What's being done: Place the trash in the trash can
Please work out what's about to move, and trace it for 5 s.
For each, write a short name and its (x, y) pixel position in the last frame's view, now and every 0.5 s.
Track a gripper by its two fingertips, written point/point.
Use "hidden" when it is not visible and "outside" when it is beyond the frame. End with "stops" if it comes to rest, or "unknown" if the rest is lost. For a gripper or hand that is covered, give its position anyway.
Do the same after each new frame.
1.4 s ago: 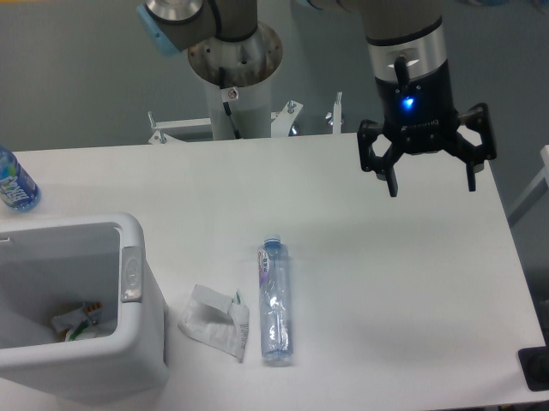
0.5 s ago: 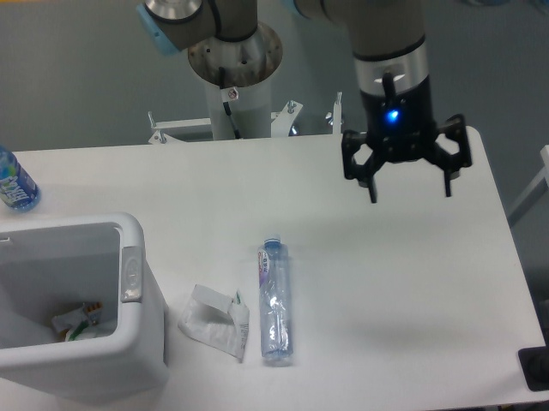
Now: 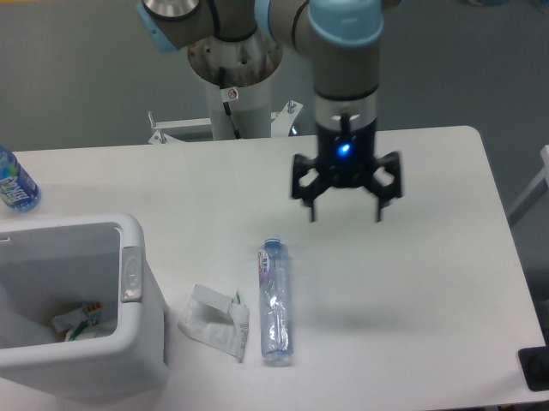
crumpled white plastic wrapper: (215, 322) (215, 322) (215, 322) (215, 322) (215, 322) (215, 322) (215, 322) (218, 324) (220, 326) (222, 327) (224, 329)
gripper: (382, 213)/(322, 214) (295, 261)/(243, 255) (249, 289)/(201, 280) (236, 296)/(189, 286) (240, 305)/(193, 299) (234, 302)/(188, 296) (233, 302)/(187, 297) (229, 302)/(199, 299) (223, 302)/(205, 300) (218, 302)/(210, 301) (216, 302)/(213, 302)

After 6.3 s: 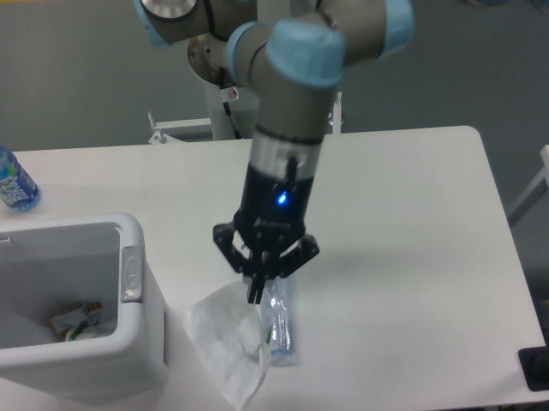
crumpled white plastic wrapper: (228, 340) (164, 309) (87, 284) (70, 297) (88, 315) (85, 321) stops
gripper: (260, 296)/(257, 296) (223, 268)/(220, 268) (122, 231)/(119, 230) (100, 242)/(58, 224) (123, 244)/(53, 213) (232, 255)/(159, 237) (344, 251)/(273, 248) (401, 278)/(336, 282) (361, 321)/(303, 322) (328, 346)/(276, 344) (309, 344)/(260, 342)

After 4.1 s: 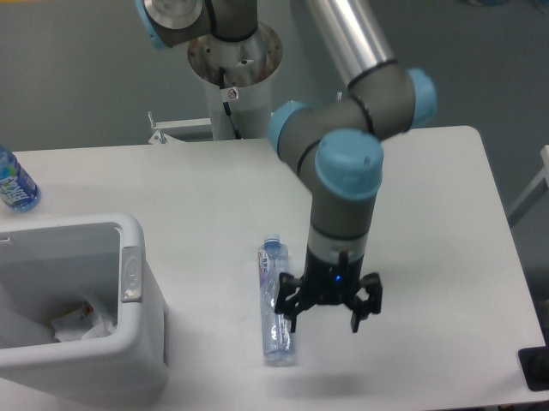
clear empty plastic bottle: (275, 302) (275, 302) (275, 302) (275, 302) (276, 302) (277, 301) (278, 300) (282, 303) (287, 306) (286, 308) (270, 306)
gripper: (354, 326)/(298, 327) (322, 346)/(271, 343) (310, 343)/(261, 342) (306, 343)/(258, 343) (308, 343)/(262, 344) (302, 345)/(268, 345) (301, 344)/(269, 344) (301, 345)/(270, 345) (302, 347)/(272, 346) (325, 353)/(291, 354) (368, 368)/(324, 374)

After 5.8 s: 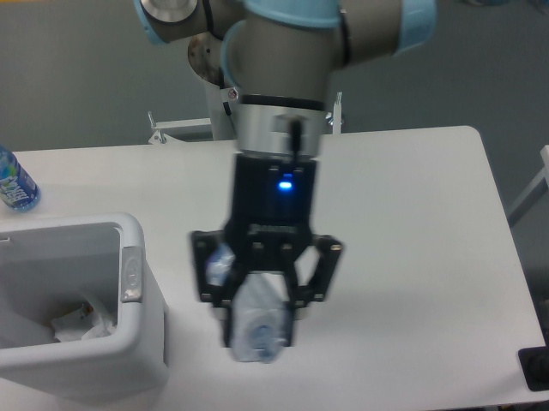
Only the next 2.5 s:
clear empty plastic bottle: (244, 302) (157, 307) (97, 315) (73, 319) (78, 319) (83, 319)
gripper: (291, 335)/(235, 337) (164, 341)/(105, 337) (101, 359)/(43, 352) (119, 354)/(31, 340) (292, 316)/(202, 316) (403, 276)/(316, 278)

